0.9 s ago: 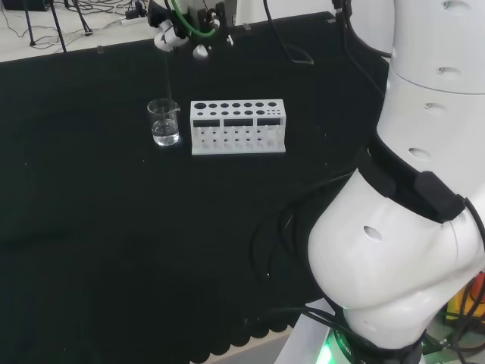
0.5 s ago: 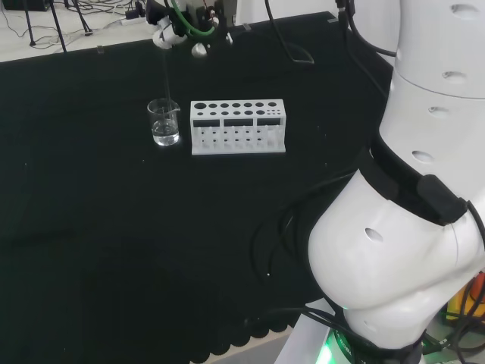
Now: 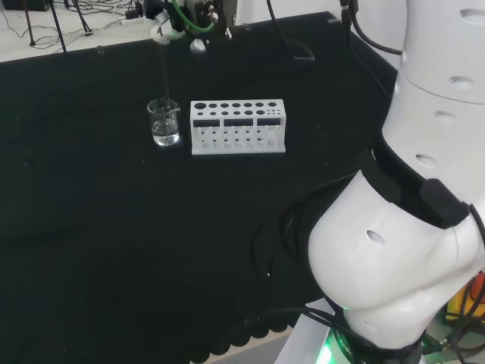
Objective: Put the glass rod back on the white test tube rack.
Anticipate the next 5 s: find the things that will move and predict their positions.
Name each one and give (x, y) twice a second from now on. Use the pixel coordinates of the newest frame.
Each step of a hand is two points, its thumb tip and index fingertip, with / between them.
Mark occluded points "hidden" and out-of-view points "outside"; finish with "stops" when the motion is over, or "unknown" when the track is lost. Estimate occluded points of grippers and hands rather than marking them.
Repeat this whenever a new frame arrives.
clear glass rod: (164, 73) (172, 49) (196, 53) (205, 61) (198, 68) (196, 69) (196, 70) (202, 72) (198, 70) (195, 69) (197, 76)
robot hand: (164, 39)/(156, 34) (171, 17)/(164, 11) (197, 20)/(189, 14) (206, 28)/(199, 22) (199, 36)/(192, 30) (198, 38)/(190, 32) (198, 39)/(189, 33) (203, 42)/(196, 36) (200, 39)/(192, 33) (196, 38)/(188, 32) (197, 45)/(190, 39)

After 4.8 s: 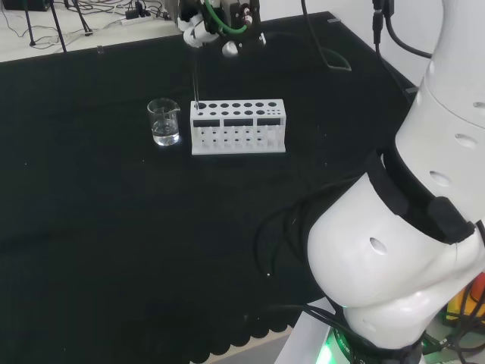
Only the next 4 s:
clear glass rod: (196, 74) (198, 78) (200, 83) (198, 92) (199, 98) (200, 101) stops
robot hand: (196, 43)/(189, 37) (199, 47)/(192, 41) (201, 51)/(194, 45) (198, 60)/(190, 54) (199, 65)/(191, 59) (200, 68)/(193, 63) (200, 68)/(193, 63) (203, 72)/(196, 67) (205, 75)/(197, 70)

